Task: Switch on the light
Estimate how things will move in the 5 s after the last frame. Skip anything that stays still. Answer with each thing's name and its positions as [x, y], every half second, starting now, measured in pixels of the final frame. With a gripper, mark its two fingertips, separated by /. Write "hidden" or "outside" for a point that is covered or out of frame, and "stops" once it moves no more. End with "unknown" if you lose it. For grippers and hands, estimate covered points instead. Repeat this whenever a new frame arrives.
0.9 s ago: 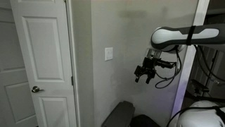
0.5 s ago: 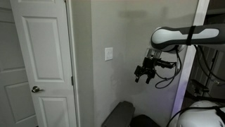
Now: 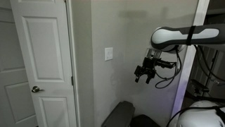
black robot gripper: [136, 82]/[147, 83] [136, 82]/[147, 83] [129, 75]/[140, 76] [122, 67]/[131, 68] [116, 62]/[122, 62] [114, 58]/[116, 58] [111, 55]/[112, 55] [109, 54]/[110, 54] [109, 53]/[110, 53] [112, 56]/[113, 56] [119, 62]/[120, 62]

